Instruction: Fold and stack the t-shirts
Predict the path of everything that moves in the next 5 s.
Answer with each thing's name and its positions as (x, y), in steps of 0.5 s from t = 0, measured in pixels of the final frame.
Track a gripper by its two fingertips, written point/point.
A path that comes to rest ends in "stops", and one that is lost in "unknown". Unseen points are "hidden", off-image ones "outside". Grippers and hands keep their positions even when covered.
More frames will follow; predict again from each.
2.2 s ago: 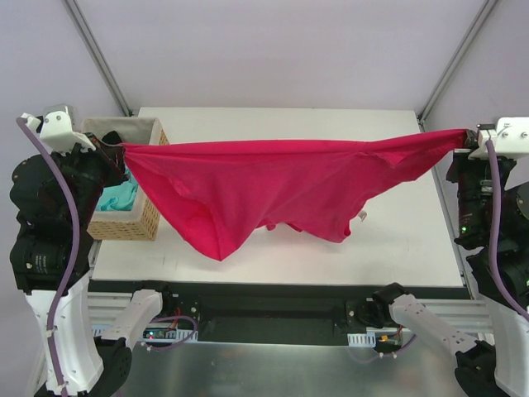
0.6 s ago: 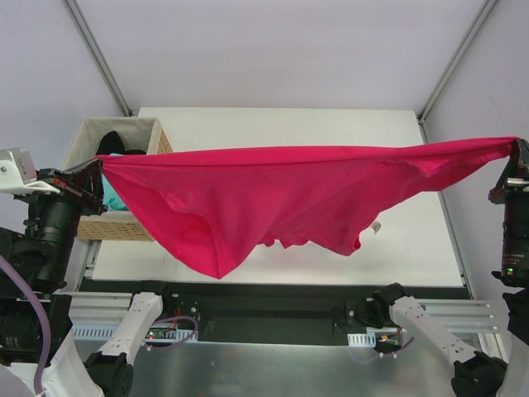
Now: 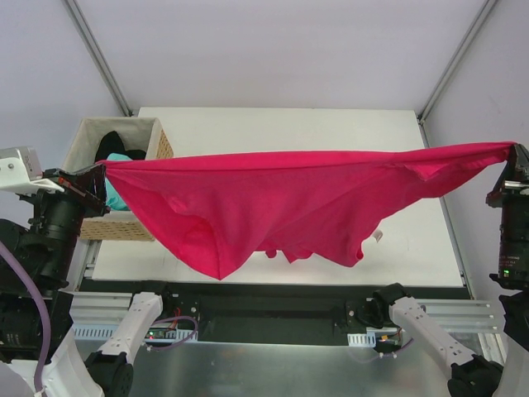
red t-shirt: (283, 201) (282, 203) (286, 211) (282, 213) (275, 203) (270, 191) (270, 177) (270, 172) stops
robot's left gripper: (97, 161)/(98, 161) (98, 166)/(99, 166) (105, 176)/(107, 176) (114, 173)/(115, 173) (130, 163)/(131, 163) (150, 146)/(151, 145) (160, 122)/(161, 122) (182, 124)/(183, 124) (194, 118)/(195, 118) (196, 116)/(197, 116) (196, 112)/(196, 112)
robot's right gripper: (519, 142)/(519, 142) (516, 150)/(516, 150) (514, 160)/(514, 160) (490, 163)/(490, 163) (463, 155)/(463, 155) (424, 131)/(424, 131) (401, 101)/(401, 101) (382, 111)/(382, 111) (366, 106)/(366, 106) (364, 114)/(364, 114) (363, 104)/(363, 104)

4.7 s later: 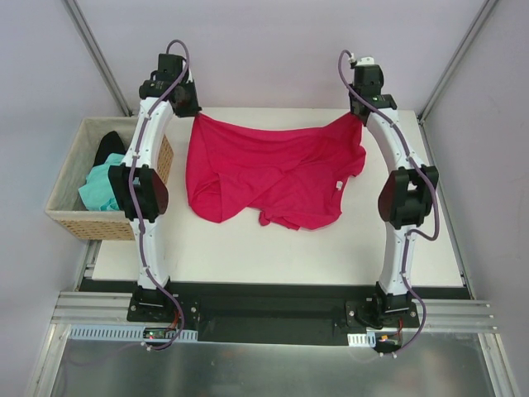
robot's left gripper: (197, 113)/(198, 113) (195, 112)/(196, 112) (190, 112)/(204, 106) (207, 138)/(212, 137) (208, 151)/(213, 150) (208, 152)/(212, 151) (210, 154)/(214, 152) (211, 154)/(215, 153) (210, 155)/(214, 153) (211, 158)/(212, 158) (211, 148)/(212, 147)
robot's right gripper: (364, 107)/(364, 107) (359, 106)/(359, 106) (361, 103)/(377, 104) (359, 108)/(359, 108) (363, 104)/(363, 104) (371, 92)/(371, 92) (379, 82)/(379, 82) (380, 81)/(380, 81) (380, 80)/(380, 80) (384, 77)/(384, 77) (386, 76)/(386, 76)

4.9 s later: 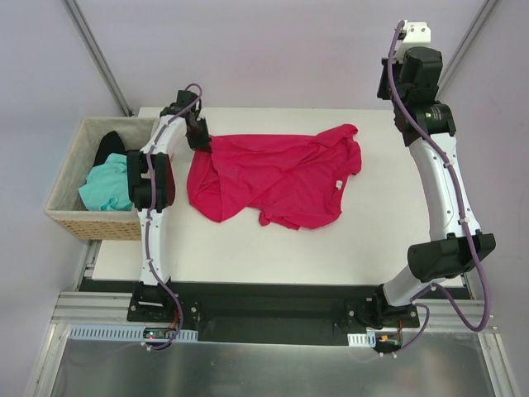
robot's left gripper: (212, 150)/(212, 150) (208, 120)/(208, 119) (194, 101)/(195, 101) (188, 117)/(200, 109) (198, 132)/(202, 130) (227, 151)/(229, 150) (201, 175)/(227, 172) (203, 200)/(218, 198) (196, 203)/(212, 201) (191, 206)/(205, 204) (193, 204)/(205, 202)
robot's right gripper: (386, 76)/(386, 76) (386, 77)/(386, 77) (379, 100)/(379, 100) (379, 114)/(379, 114) (361, 124)/(385, 124) (362, 138)/(362, 138) (355, 170)/(366, 171) (337, 181)/(343, 181) (305, 181)/(309, 180) (303, 178)/(306, 178) (303, 176)/(306, 175)

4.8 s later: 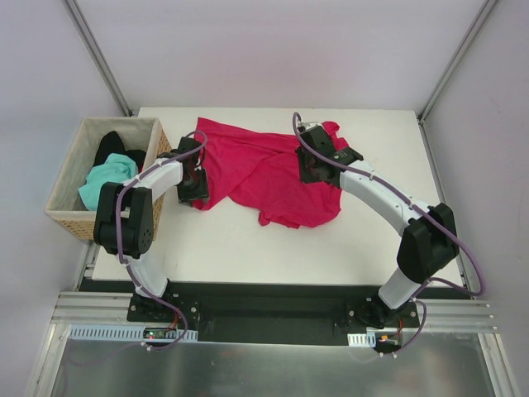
robot's left gripper: (192, 204)/(205, 202) (193, 205)/(205, 203) (191, 208)/(204, 206) (193, 209)/(205, 207) (196, 202)/(208, 200) (198, 205)/(210, 204) (204, 204)/(205, 204) (204, 198)/(204, 198) (200, 172)/(201, 172) (194, 170)/(195, 170) (193, 169)/(194, 169)
robot's right gripper: (303, 177)/(306, 176) (303, 173)/(305, 173) (302, 173)/(305, 173) (302, 175)/(304, 174) (301, 173)/(303, 172) (302, 172)/(304, 172) (304, 173)/(306, 173) (301, 176)/(303, 176) (287, 193)/(288, 193) (272, 215)/(276, 213) (262, 226)/(272, 222)

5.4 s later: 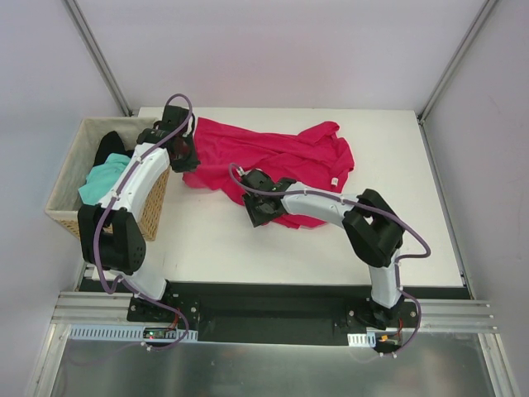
red t-shirt: (271, 169) (271, 169) (271, 168) (272, 168) (271, 169) (270, 173) (269, 178) (268, 180) (268, 183) stops
robot's left gripper: (192, 169)/(193, 169) (190, 170)/(191, 169) (189, 169)/(190, 169) (180, 149)/(181, 148) (174, 146)/(175, 146) (171, 146)/(172, 146) (171, 149)/(172, 149) (173, 162)/(174, 161) (172, 163)/(172, 162) (171, 161)/(172, 160) (171, 157)/(172, 157)
robot's right gripper: (256, 223)/(265, 219) (257, 219)/(264, 216) (265, 222)/(265, 222) (283, 194)/(283, 194) (296, 194)/(296, 194) (295, 199)/(295, 199) (287, 221)/(287, 221) (278, 238)/(286, 234) (272, 231)/(283, 226) (280, 237)/(288, 234) (298, 208)/(306, 207)

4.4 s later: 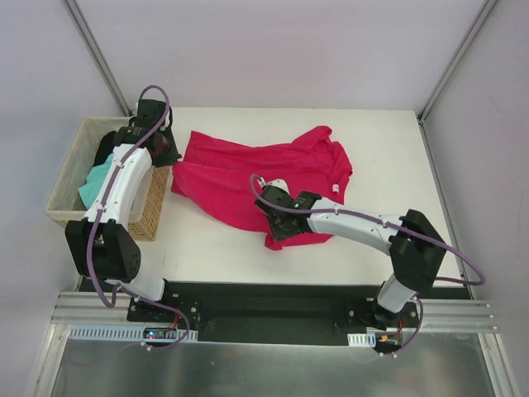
robot's left gripper: (171, 162)/(172, 162) (171, 158)/(172, 158) (172, 158)/(173, 157) (172, 159)/(175, 159) (174, 168)/(176, 167) (177, 172)/(179, 172) (183, 166)/(184, 166) (196, 180)/(197, 180) (201, 179)/(202, 179) (205, 173)/(206, 173) (209, 168)/(210, 168)
robot's right gripper: (278, 236)/(287, 233) (296, 215)/(304, 214) (311, 173)/(319, 173) (314, 157)/(321, 157) (317, 168)/(325, 169) (322, 171)/(329, 172) (321, 174)/(321, 174) (317, 188)/(317, 188) (311, 190)/(311, 190) (305, 186)/(305, 186) (303, 181)/(303, 181)

